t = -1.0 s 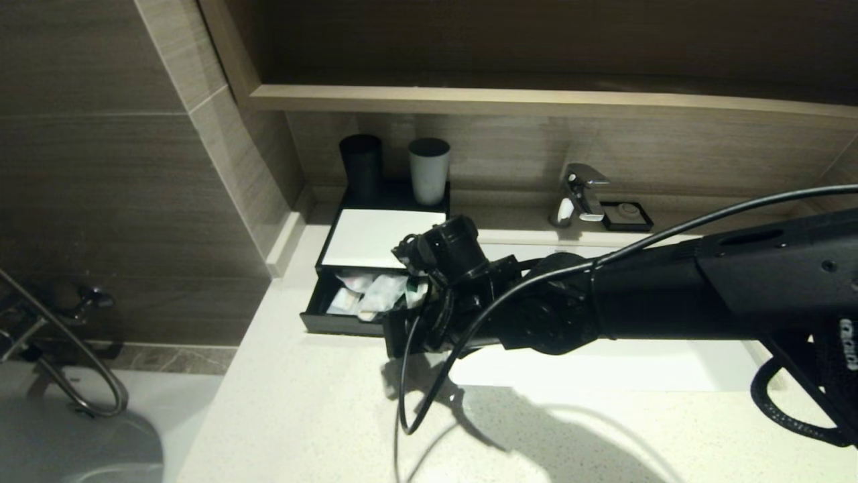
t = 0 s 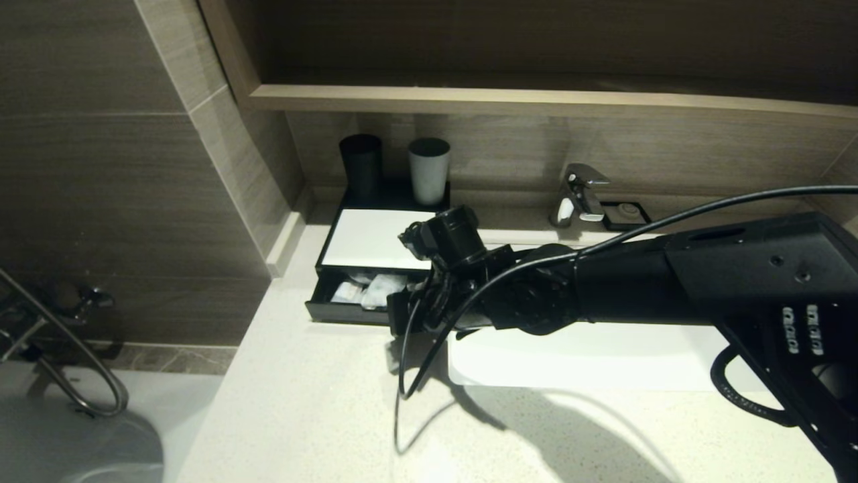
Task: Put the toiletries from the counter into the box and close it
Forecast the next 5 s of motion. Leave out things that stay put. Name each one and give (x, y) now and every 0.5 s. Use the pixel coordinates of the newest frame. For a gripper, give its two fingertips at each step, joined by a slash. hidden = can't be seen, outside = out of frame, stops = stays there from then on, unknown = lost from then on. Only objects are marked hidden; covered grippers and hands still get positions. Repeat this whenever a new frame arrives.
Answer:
black box drawer: (374, 291) (377, 284) (379, 277) (381, 274) stops
robot's right gripper: (399, 324)/(401, 323) (399, 313)/(401, 312) (400, 303)/(402, 302) (407, 295)/(409, 294) (411, 289)/(413, 289) (409, 289)/(411, 289) (405, 294)/(407, 293) (438, 294)/(441, 294) (528, 286)/(530, 286) (645, 303)/(647, 303) (765, 329)/(768, 329)

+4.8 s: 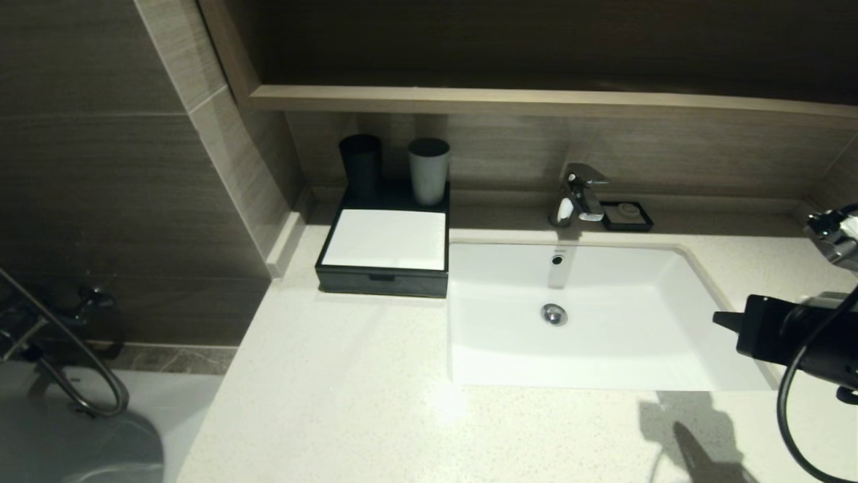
robot's right gripper: (723, 317)/(726, 317) (838, 362)/(841, 363) outside outside outside outside outside outside outside stops

